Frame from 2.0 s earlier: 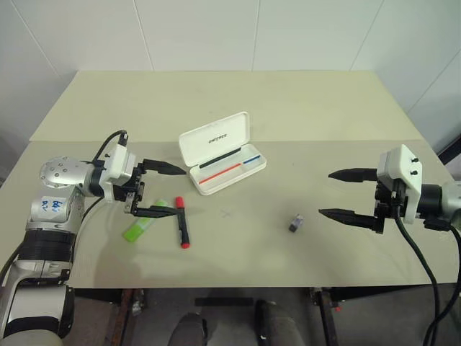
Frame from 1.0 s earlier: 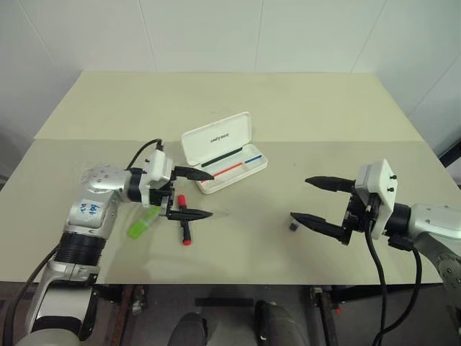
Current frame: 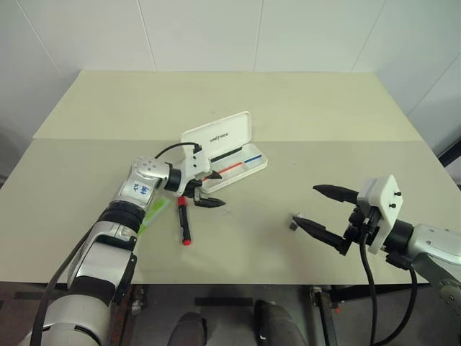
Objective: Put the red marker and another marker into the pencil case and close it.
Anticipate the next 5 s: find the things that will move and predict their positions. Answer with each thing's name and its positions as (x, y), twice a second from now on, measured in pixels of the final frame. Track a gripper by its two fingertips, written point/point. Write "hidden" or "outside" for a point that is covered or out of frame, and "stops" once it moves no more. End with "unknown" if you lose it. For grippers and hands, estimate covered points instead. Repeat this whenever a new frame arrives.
white pencil case: (224, 154) (228, 153) (232, 152) (237, 152) (242, 157) (246, 173) (241, 186) (239, 193) stops
left gripper: (223, 177)/(226, 203) (223, 179)/(226, 198) (223, 181)/(226, 191) (225, 183)/(227, 189) (225, 192)/(228, 198) (226, 207)/(228, 213) (220, 217)/(222, 223) (218, 223)/(219, 230) (222, 218)/(221, 237) (225, 213)/(222, 243) (231, 209)/(225, 245)
right gripper: (313, 187)/(292, 217) (325, 190)/(303, 220) (339, 193)/(315, 223) (348, 194)/(323, 225) (350, 202)/(325, 235) (347, 217)/(323, 252) (346, 224)/(323, 260) (345, 227)/(323, 264) (345, 224)/(322, 260) (345, 220)/(322, 255) (342, 219)/(320, 253)

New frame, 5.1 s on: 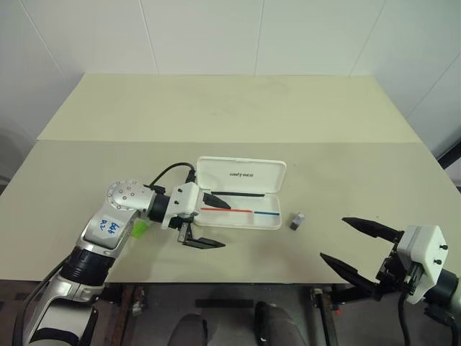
white pencil case: (240, 192) (236, 192) (238, 192) (236, 192) (236, 192) (235, 192) (235, 192) (233, 191) (230, 194) (228, 192) (233, 194)
black marker with red cap: hidden (181, 221) (184, 220) (183, 220) (183, 220) (182, 220) (181, 221) (174, 218) (172, 218) (140, 197) (140, 134)
green highlighter: (150, 218) (146, 220) (149, 218) (148, 218) (148, 218) (147, 218) (147, 218) (148, 218) (131, 229) hidden (130, 222)
small grey eraser: (297, 222) (293, 220) (295, 221) (295, 221) (295, 221) (293, 220) (293, 220) (291, 218) (282, 216) (279, 216) (285, 218)
left gripper: (232, 208)/(226, 245) (239, 199)/(236, 241) (189, 186)/(208, 216) (169, 198)/(195, 219) (158, 211)/(187, 224) (168, 213)/(197, 226) (161, 221)/(192, 234) (166, 221)/(191, 228) (166, 223)/(174, 227) (136, 202)/(143, 205) (133, 138)/(143, 143)
right gripper: (341, 219)/(320, 253) (308, 209)/(291, 249) (303, 206)/(293, 245) (310, 209)/(303, 247) (314, 212)/(308, 248) (315, 215)/(309, 251) (314, 213)/(307, 247) (310, 210)/(303, 244) (313, 216)/(306, 249) (315, 212)/(306, 245) (314, 210)/(305, 242)

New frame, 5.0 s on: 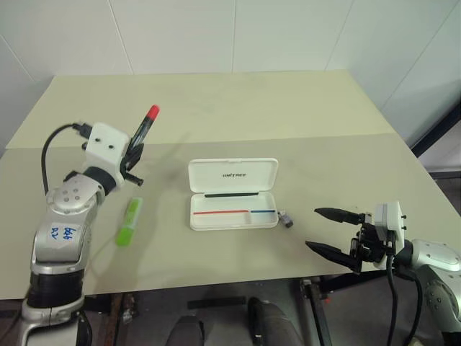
black marker with red cap: (140, 134) (188, 105) (237, 174) (240, 195) (242, 198) (236, 201) stops
left gripper: (133, 138)/(143, 143) (177, 110)/(187, 120) (224, 172)/(227, 185) (229, 191)/(232, 202) (231, 193)/(233, 204) (228, 192)/(230, 206) (233, 186)/(235, 214) (238, 173)/(242, 209) (206, 131)/(227, 168) (133, 163)/(165, 176) (99, 186)/(138, 191)
right gripper: (314, 210)/(305, 242) (315, 212)/(304, 243) (315, 214)/(302, 246) (319, 220)/(304, 251) (321, 221)/(306, 251) (322, 212)/(307, 243) (322, 209)/(306, 240) (320, 209)/(305, 242) (313, 208)/(303, 247) (322, 193)/(319, 237) (323, 195)/(327, 239)

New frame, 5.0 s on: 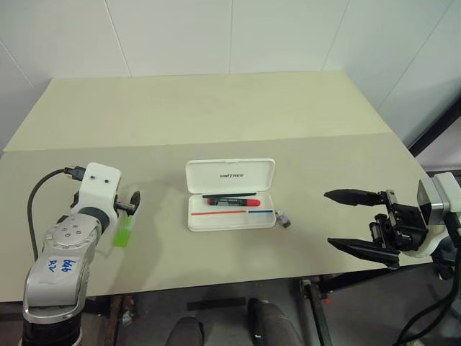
green highlighter: (128, 223) (128, 223) (134, 222) (140, 220) (142, 219) hidden hidden (134, 153) (170, 137) (205, 161) (214, 197)
left gripper: (99, 186)/(138, 191) (88, 205)/(132, 208) (97, 207)/(139, 211) (109, 209)/(149, 213) (116, 210)/(149, 213) (133, 212)/(144, 213) (123, 197)/(134, 199) (132, 142)/(143, 145) (172, 124)/(183, 131) (212, 150)/(219, 163) (224, 191)/(227, 205)
right gripper: (323, 195)/(327, 239) (323, 194)/(329, 239) (294, 205)/(299, 253) (270, 215)/(272, 258) (271, 212)/(272, 254) (274, 208)/(274, 250) (282, 197)/(281, 239) (284, 194)/(281, 236) (290, 190)/(285, 233) (296, 195)/(289, 236) (303, 203)/(293, 243)

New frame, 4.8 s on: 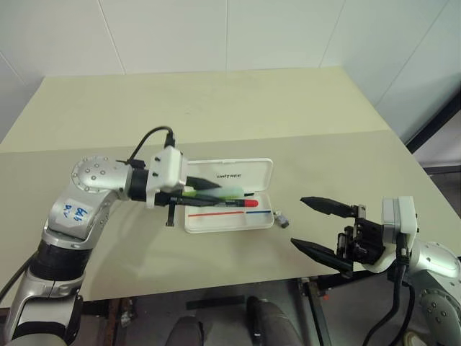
green highlighter: (212, 193) (216, 203) (219, 213) (219, 218) (217, 220) (215, 221) (217, 221) (215, 221) stops
left gripper: (222, 187)/(225, 201) (226, 198)/(230, 210) (231, 208)/(234, 219) (237, 206)/(240, 224) (244, 197)/(246, 226) (251, 187)/(253, 228) (233, 197)/(236, 241) (228, 208)/(230, 253) (226, 206)/(228, 251) (227, 205)/(230, 250) (228, 203)/(231, 248)
right gripper: (300, 199)/(290, 239) (308, 209)/(298, 249) (315, 219)/(305, 258) (320, 219)/(309, 257) (320, 217)/(308, 255) (320, 216)/(308, 252) (305, 199)/(284, 225) (297, 209)/(276, 230) (288, 213)/(269, 233) (281, 207)/(262, 227) (277, 213)/(269, 217)

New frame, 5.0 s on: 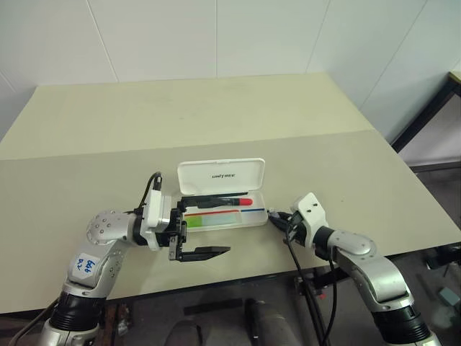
small grey eraser: (274, 215) (297, 205) (306, 194) (282, 185) (260, 201) (257, 210) (258, 211) (258, 217) stops
left gripper: (228, 203)/(231, 248) (229, 195)/(233, 239) (224, 190)/(228, 234) (207, 195)/(209, 237) (198, 200)/(200, 241) (190, 198)/(192, 240) (191, 197)/(194, 239) (193, 197)/(196, 238) (201, 192)/(205, 236) (203, 161)/(208, 208) (178, 136)/(194, 174)
right gripper: (277, 213)/(269, 217) (297, 203)/(290, 208) (306, 193)/(300, 198) (284, 183)/(277, 190) (262, 198)/(257, 207) (259, 207)/(255, 216) (259, 204)/(256, 217) (257, 199)/(256, 227) (258, 196)/(255, 230) (273, 185)/(264, 218) (299, 168)/(282, 200)

